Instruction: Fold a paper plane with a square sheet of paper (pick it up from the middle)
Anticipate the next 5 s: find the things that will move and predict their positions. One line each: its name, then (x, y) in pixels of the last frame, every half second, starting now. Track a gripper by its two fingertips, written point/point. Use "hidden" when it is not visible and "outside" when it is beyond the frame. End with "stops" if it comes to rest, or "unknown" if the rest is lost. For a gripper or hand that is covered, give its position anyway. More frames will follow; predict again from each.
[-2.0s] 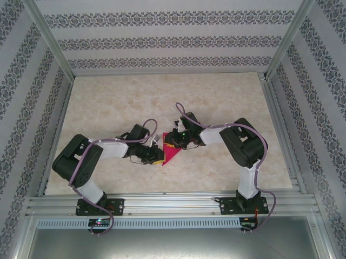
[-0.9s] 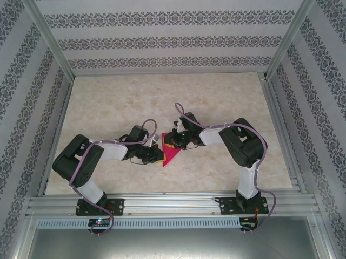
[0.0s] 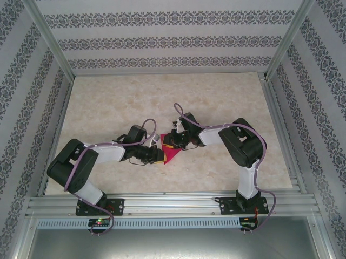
robot's left gripper: (165, 160)/(167, 160) (163, 162)/(165, 161) (164, 161)/(164, 161) (164, 165)/(164, 165) (162, 167)/(164, 166) (163, 156)/(165, 156) (168, 154)/(170, 153) (167, 162)/(169, 161) (167, 167)/(169, 166) (158, 167)/(160, 167) (160, 157)/(162, 156)

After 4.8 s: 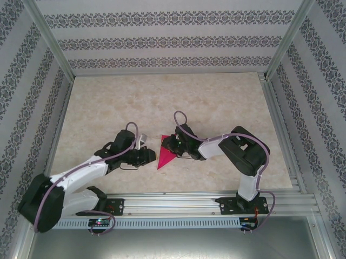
robot's left gripper: (156, 159)/(158, 158) (163, 157)/(165, 155) (162, 162)/(163, 162) stops
robot's right gripper: (163, 145)/(165, 147) (163, 145)/(164, 146) (163, 144)/(165, 146) (167, 142)/(167, 142) (164, 152)/(164, 152) (172, 144)/(172, 144) (182, 134)/(182, 134) (167, 143)/(167, 143) (174, 140)/(174, 140) (178, 130)/(179, 130) (167, 148)/(167, 148)

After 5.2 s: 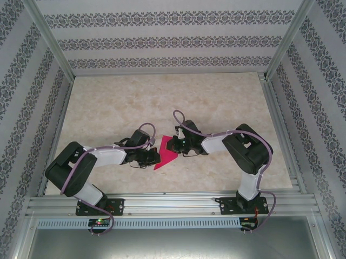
robot's left gripper: (160, 162)/(160, 162) (163, 156)/(163, 156) (163, 154)/(165, 154) (166, 153)/(168, 152) (165, 157)/(166, 156) (160, 165)/(161, 165) (151, 174)/(153, 174) (160, 161)/(162, 160) (159, 164)/(159, 164) stops
robot's right gripper: (167, 148)/(167, 148) (167, 148)/(167, 148) (167, 148)/(167, 148) (167, 148)/(167, 148) (168, 147)/(168, 147) (168, 147)/(168, 147) (168, 147)/(168, 147) (168, 147)/(168, 147) (168, 147)/(169, 147) (161, 154)/(161, 154) (162, 156)/(162, 156)

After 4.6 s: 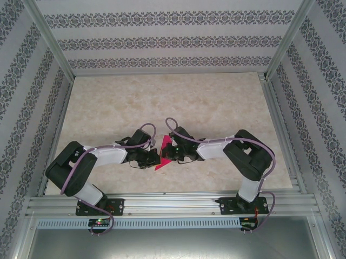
robot's right gripper: (162, 156)/(162, 156) (162, 156)/(162, 156) (165, 150)/(166, 150) (177, 137)/(177, 137) (168, 137)/(169, 137) (176, 138)/(176, 138) (175, 134)/(176, 134) (180, 134)/(182, 135) (167, 143)/(168, 143) (169, 146)/(170, 146) (171, 145)/(171, 145)

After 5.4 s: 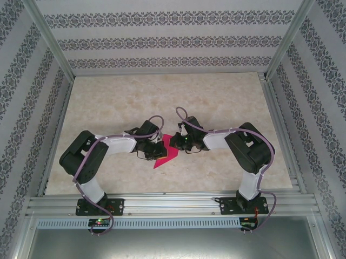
robot's left gripper: (166, 156)/(167, 156) (159, 167)/(160, 166) (150, 166)/(152, 165) (154, 152)/(158, 151) (155, 153)/(159, 152) (155, 153)/(160, 152) (155, 153)/(159, 152) (155, 153)/(159, 152) (155, 153)/(159, 153) stops
robot's right gripper: (170, 145)/(171, 145) (170, 145)/(170, 145) (167, 144)/(168, 145) (173, 142)/(180, 144) (171, 148)/(178, 152) (171, 150)/(178, 153) (171, 149)/(177, 153) (170, 148)/(177, 152) (166, 144)/(173, 148) (170, 149)/(177, 154) (171, 149)/(177, 153)

